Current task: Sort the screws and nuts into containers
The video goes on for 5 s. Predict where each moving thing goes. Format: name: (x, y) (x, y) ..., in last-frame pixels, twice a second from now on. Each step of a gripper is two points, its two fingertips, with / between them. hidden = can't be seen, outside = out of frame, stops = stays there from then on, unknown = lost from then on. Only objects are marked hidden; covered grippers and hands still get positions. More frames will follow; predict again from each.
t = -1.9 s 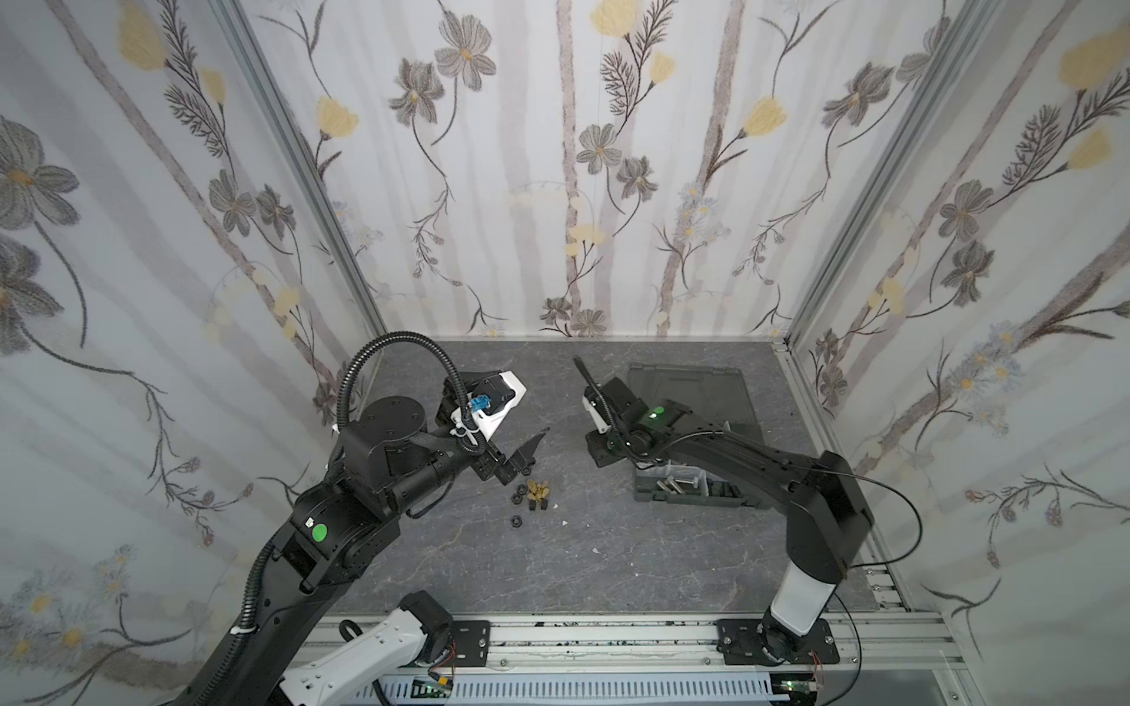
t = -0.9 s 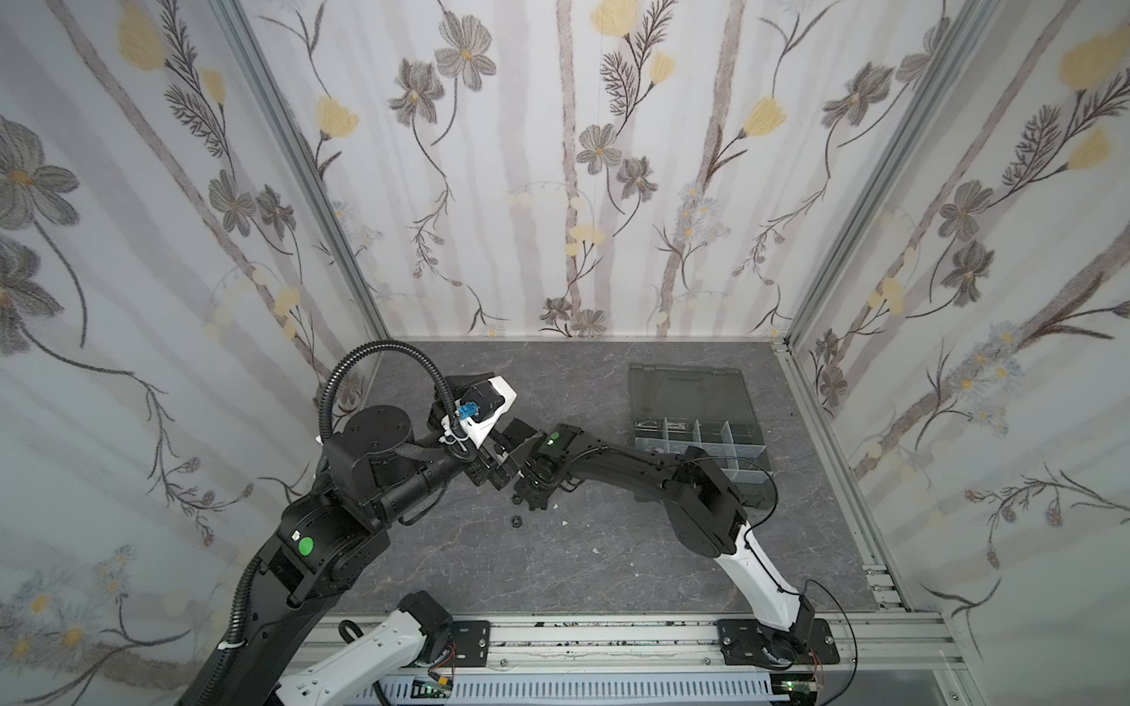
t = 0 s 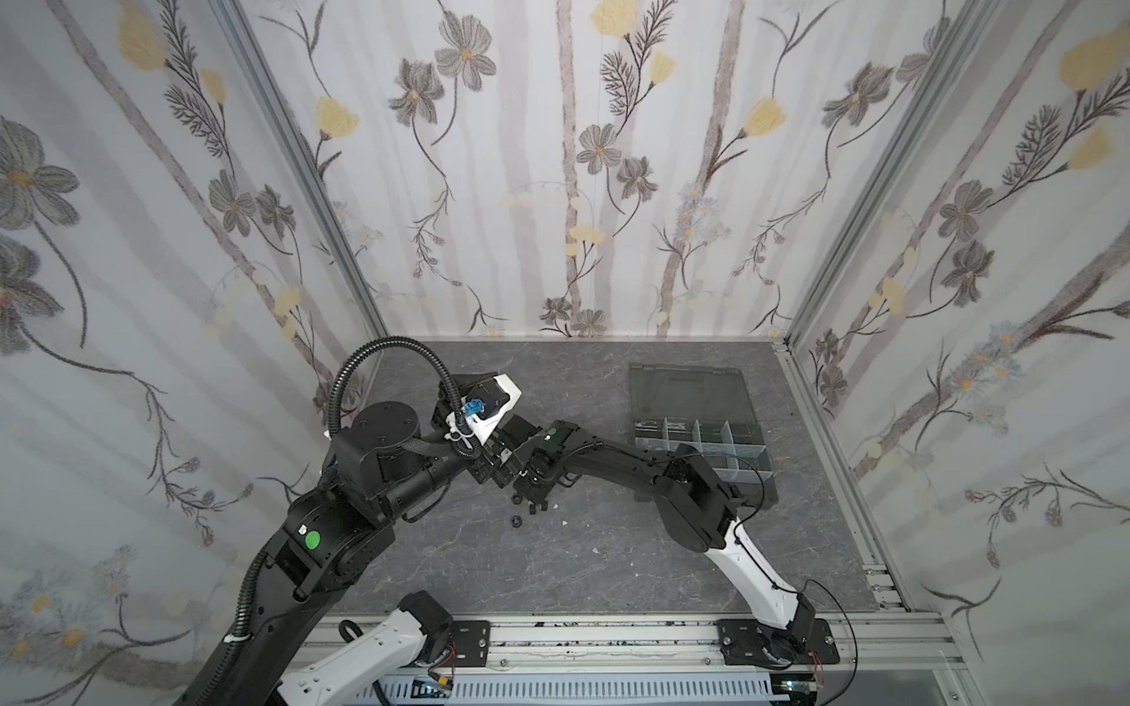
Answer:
right gripper: (531, 491)/(537, 487) (542, 480)/(547, 477) (605, 468)/(610, 465) (659, 458)/(664, 455) (676, 456)/(681, 454) (679, 455)/(687, 452) (675, 451)/(685, 448) (614, 454)/(625, 448) (539, 491)/(547, 484) (537, 501)/(546, 494) (539, 500)/(544, 496)

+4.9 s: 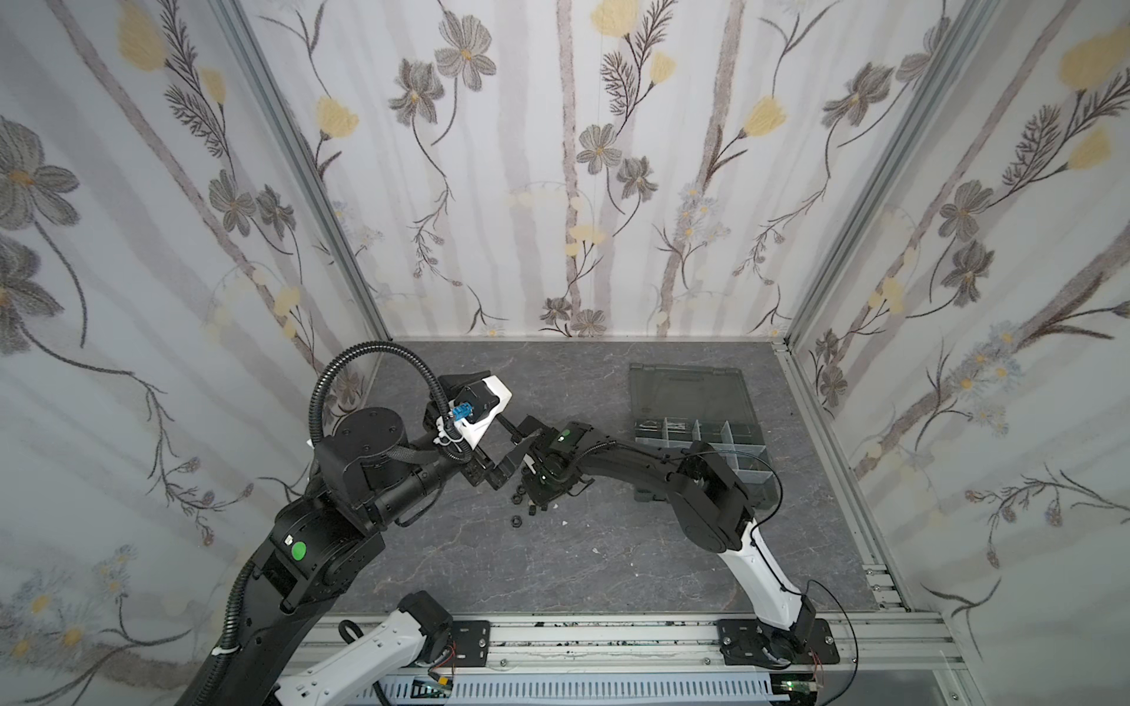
brass wing nut: hidden (540, 501) hidden hidden hidden (682, 457) (682, 457) (682, 457) (682, 457) hidden hidden
right gripper: (539, 499)/(544, 496) (539, 501)/(544, 498) (593, 476)/(598, 472) (657, 460)/(663, 458) (688, 456)/(694, 454) (685, 454)/(695, 451) (629, 458)/(640, 453) (560, 503)/(571, 496) (547, 516)/(557, 509) (556, 512)/(564, 506) (566, 506)/(573, 500)

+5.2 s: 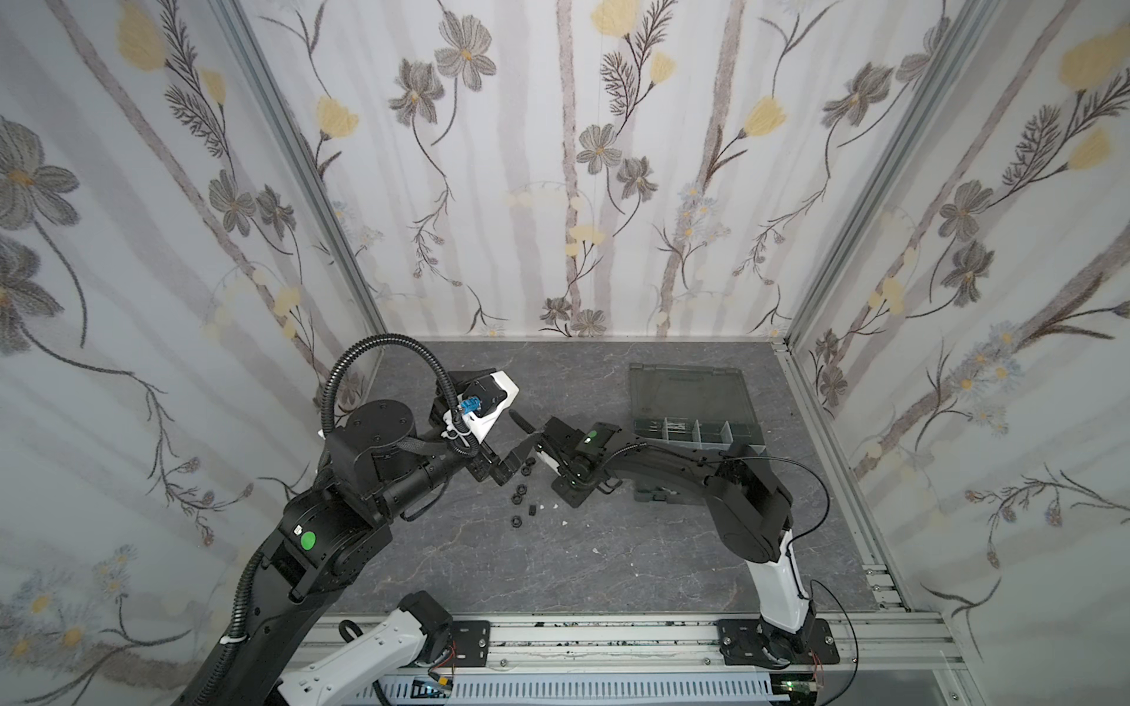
right gripper: (570, 503)/(577, 498) (630, 470)/(637, 467) (700, 453)/(707, 451) (711, 459)/(719, 457) (699, 454)/(709, 451) (671, 438)/(682, 434) (549, 478)/(560, 471) (531, 499)/(540, 492) (526, 510)/(537, 503) stops

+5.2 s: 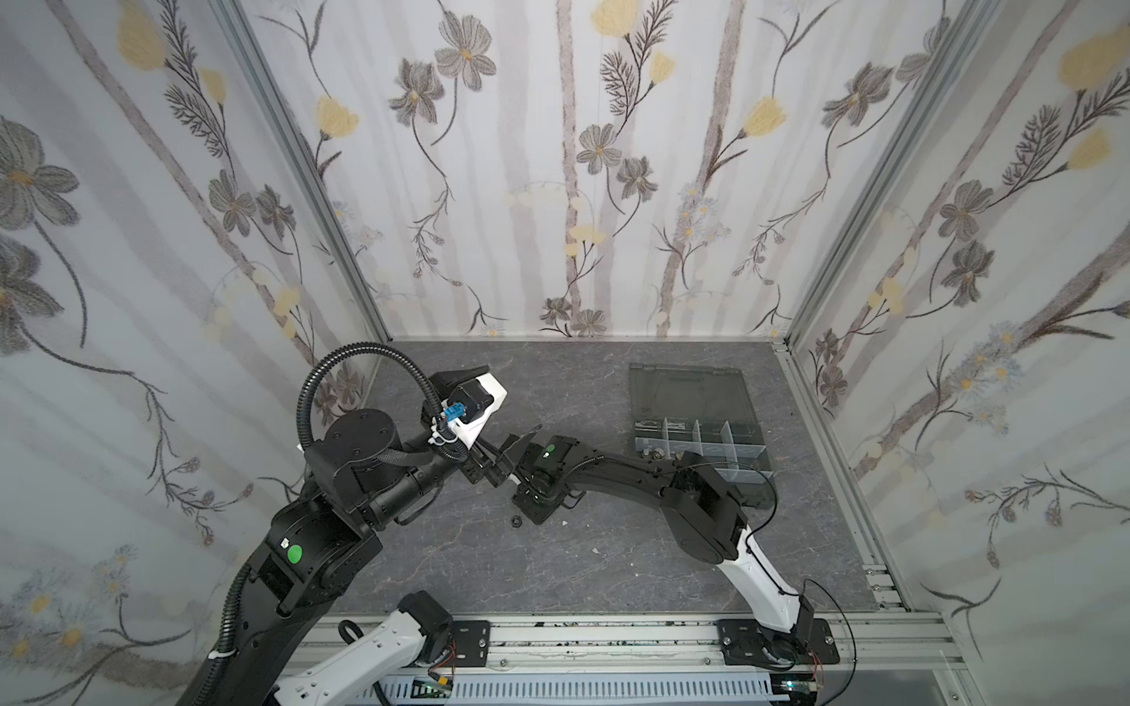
right gripper: (531, 514)/(539, 508) (588, 488)/(595, 483) (666, 459)/(673, 455) (683, 458)/(691, 455) (700, 458)/(709, 454) (677, 448)/(688, 444) (606, 431)/(616, 425) (554, 432)/(564, 427) (523, 477)/(534, 470) (505, 513)/(516, 506) (506, 528)/(517, 521)

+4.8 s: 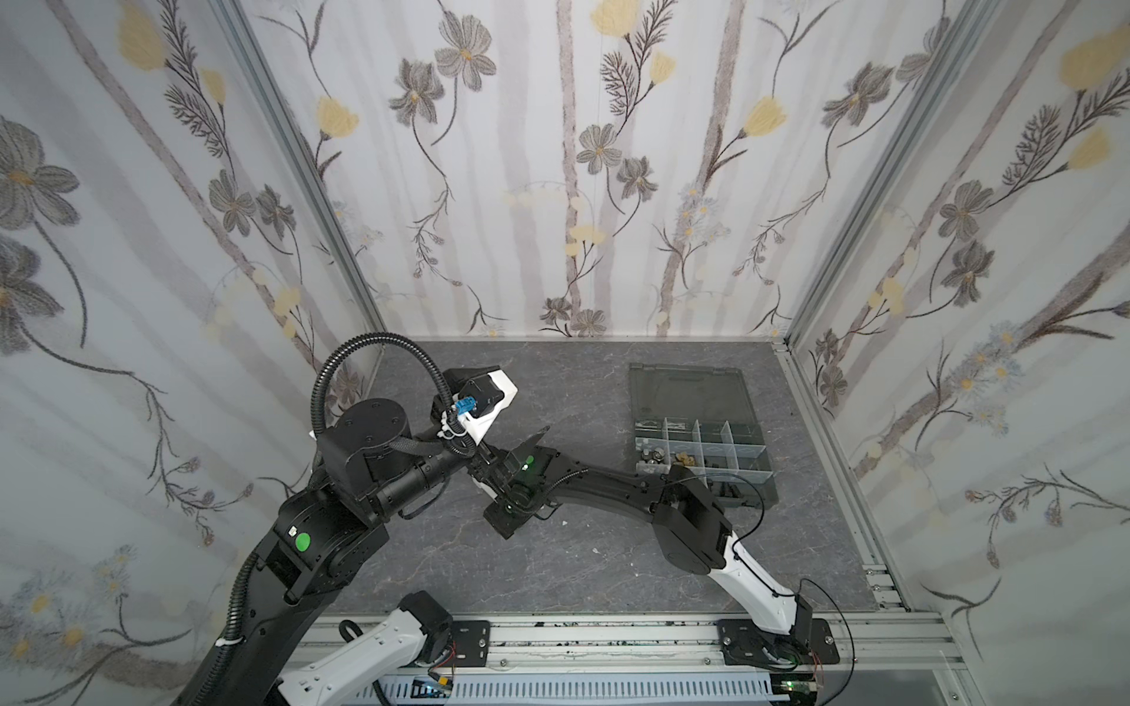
right gripper: (505, 528)/(516, 521) (508, 528)/(519, 521) (510, 525)/(518, 519) (522, 521)/(529, 515) (580, 493)/(587, 489) (638, 466)/(645, 462) (701, 453)/(708, 451) (711, 459)/(720, 456) (702, 452)/(712, 449) (576, 470)/(587, 463) (519, 491)/(530, 484)

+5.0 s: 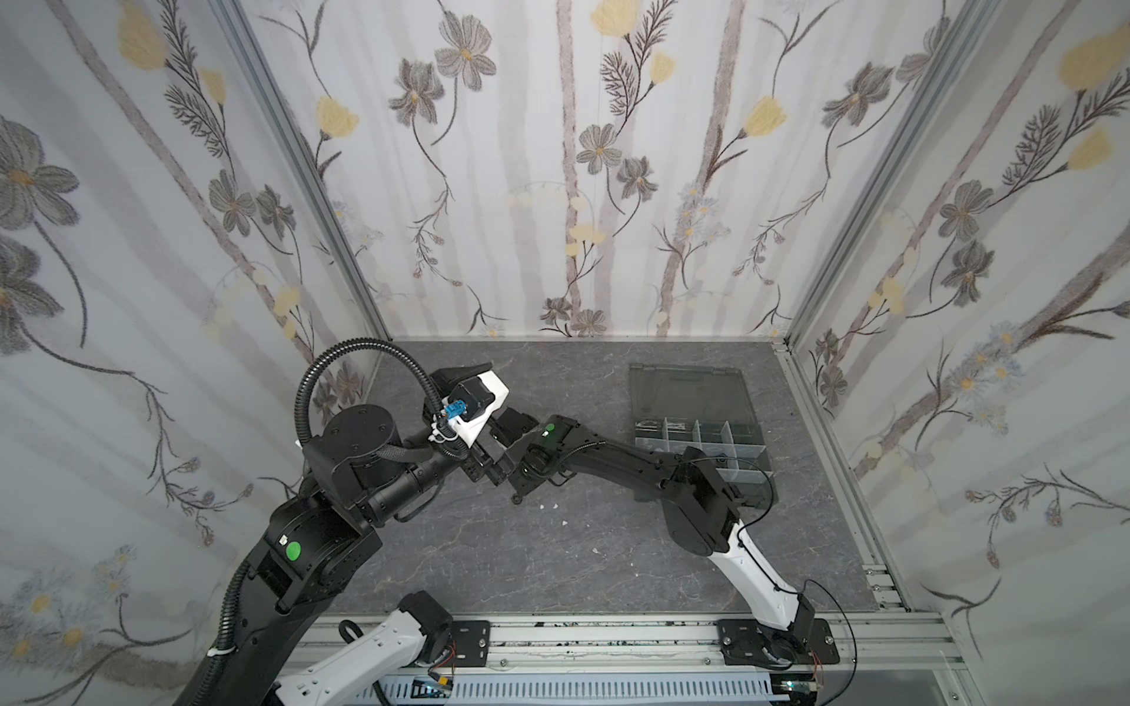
right gripper: (519, 491)/(530, 484) (516, 494)/(524, 487) (516, 496)/(524, 489) (516, 496)/(524, 490) (516, 496)/(523, 491) (523, 493)/(530, 488) (581, 471)/(588, 466) (680, 454)/(687, 450) (706, 455)/(713, 454) (699, 449)/(708, 447) (692, 443)/(703, 439)

